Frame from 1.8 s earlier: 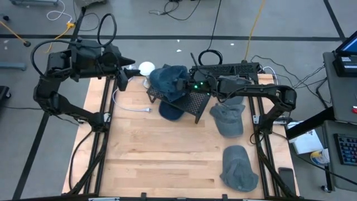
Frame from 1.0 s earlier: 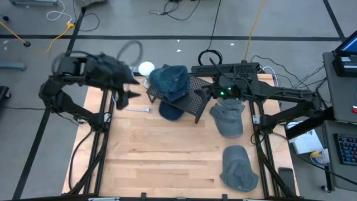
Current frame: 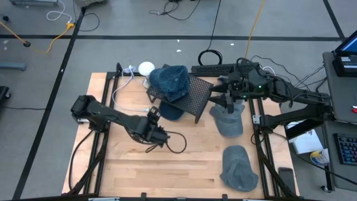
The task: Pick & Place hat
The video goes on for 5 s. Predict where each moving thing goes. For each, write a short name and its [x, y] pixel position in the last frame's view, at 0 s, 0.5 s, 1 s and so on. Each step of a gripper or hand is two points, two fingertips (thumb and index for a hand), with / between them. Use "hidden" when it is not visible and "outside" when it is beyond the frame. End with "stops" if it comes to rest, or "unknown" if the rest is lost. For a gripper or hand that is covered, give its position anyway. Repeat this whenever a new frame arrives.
dark blue baseball cap: [172, 106] [172, 106] [172, 106] [172, 105] [170, 104] [171, 108] [171, 126] [173, 113] [175, 100] [176, 86] [174, 76]
robot's left gripper: [152, 116]/[147, 124] [155, 116]/[150, 121] [162, 108]/[157, 112] [161, 110]/[155, 113] [161, 108]/[157, 110] [160, 116]/[160, 116] [156, 145]/[155, 145] [153, 145]/[153, 145] [150, 107]/[150, 108] [151, 83]/[151, 83] [145, 70]/[145, 70]
robot's right gripper: [208, 99]/[209, 90] [207, 99]/[208, 90] [207, 99]/[207, 88] [202, 102]/[203, 91] [200, 103]/[200, 92] [200, 102]/[201, 92] [200, 102]/[201, 92] [206, 99]/[207, 91] [225, 102]/[223, 88] [220, 92]/[220, 78] [199, 88]/[198, 76]

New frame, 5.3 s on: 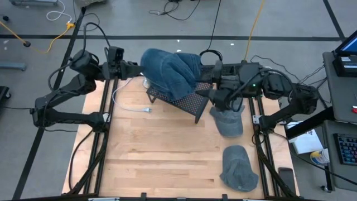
dark blue baseball cap: [172, 73] [172, 73] [172, 73] [172, 73] [172, 73] [175, 75] [187, 80] [213, 76] [199, 68] [182, 61] [167, 60]
robot's left gripper: [145, 68]/[145, 68] [146, 69]/[146, 69] [146, 69]/[146, 69] [146, 68]/[145, 68] [145, 69]/[145, 69] [148, 71]/[147, 71] [154, 78]/[153, 82] [152, 88]/[152, 93] [153, 91]/[153, 96] [151, 100]/[149, 105] [150, 102]/[148, 106]
robot's right gripper: [196, 92]/[194, 81] [196, 85]/[196, 84] [199, 91]/[198, 83] [193, 88]/[192, 79] [190, 83]/[189, 75] [193, 77]/[193, 76] [203, 70]/[203, 69] [210, 65]/[210, 64] [198, 54]/[198, 53] [179, 40]/[180, 40] [166, 39]/[166, 39]

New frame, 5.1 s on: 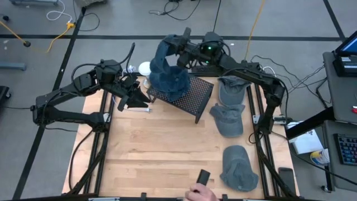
dark blue baseball cap: [165, 60] [165, 63] [165, 67] [166, 72] [166, 76] [167, 78] [168, 79] stops
human hand: [186, 195]/[191, 189] [183, 195]/[187, 188] [181, 195]/[186, 189] [183, 197]/[187, 192] [188, 199]/[190, 195] [195, 200]/[194, 198] [196, 200]/[194, 199] [196, 200]/[195, 198] [200, 200]/[199, 199] outside outside
robot's right gripper: [164, 41]/[164, 40] [163, 42]/[163, 42] [162, 47]/[162, 47] [162, 58]/[162, 58] [165, 62]/[165, 62] [171, 71]/[170, 70] [173, 79]/[173, 78] [173, 85]/[172, 83] [176, 85]/[174, 80] [179, 87]/[178, 81] [189, 95]/[191, 88]

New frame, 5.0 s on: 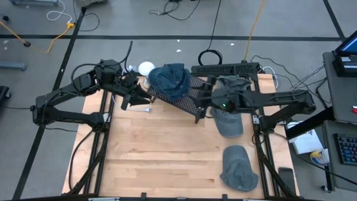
grey baseball cap: [239, 169] [239, 169] [239, 169] [239, 169] [239, 169] [239, 169] [239, 169] [239, 172] [239, 175] [236, 175] [228, 167]
robot's left gripper: [152, 97]/[150, 102] [152, 94]/[151, 100] [152, 92]/[152, 97] stops
robot's right gripper: [189, 95]/[191, 88] [204, 119]/[207, 114] [231, 134]/[230, 129] [246, 133]/[245, 128] [241, 133]/[241, 127] [237, 144]/[237, 139] [236, 147]/[236, 142] [236, 153]/[236, 149] [237, 155]/[236, 153] [236, 155]/[236, 155] [240, 152]/[240, 152]

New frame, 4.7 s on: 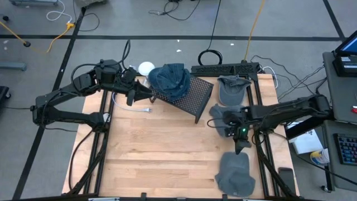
grey baseball cap: [235, 175] [224, 162] [212, 142] [202, 114] [197, 95] [190, 81] [181, 77] [181, 78] [183, 78] stops
robot's left gripper: [152, 91]/[153, 96] [152, 92]/[153, 96] [152, 92]/[153, 95] [152, 92]/[153, 94] [155, 84]/[154, 84] [145, 73]/[144, 74] [154, 68]/[155, 69] [166, 71]/[166, 73] [165, 75]/[165, 76] stops
robot's right gripper: [236, 154]/[236, 154] [241, 149]/[241, 149] [231, 127]/[231, 127] [229, 108]/[229, 108] [226, 97]/[226, 97] [219, 88]/[219, 88] [210, 83]/[210, 83] [210, 82]/[210, 82] [214, 82]/[214, 82] [218, 82]/[218, 82] [218, 82]/[218, 82]

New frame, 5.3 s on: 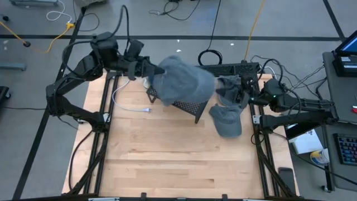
grey baseball cap: [183, 82] [176, 79] [182, 78] [188, 83] [193, 85] [191, 90] [191, 91] stops
robot's left gripper: [164, 71]/[164, 71] [168, 62]/[168, 62] [183, 64]/[183, 64] [190, 67]/[190, 67] [197, 74]/[197, 74] [190, 78]/[190, 78] [189, 81]/[189, 81] [187, 82]/[187, 82] [188, 81]/[188, 82] [182, 69]/[187, 76] [187, 79]/[190, 86]
robot's right gripper: [217, 91]/[216, 90] [228, 105]/[227, 104] [239, 105]/[237, 104] [239, 105]/[237, 103] [237, 103]/[235, 102] stops

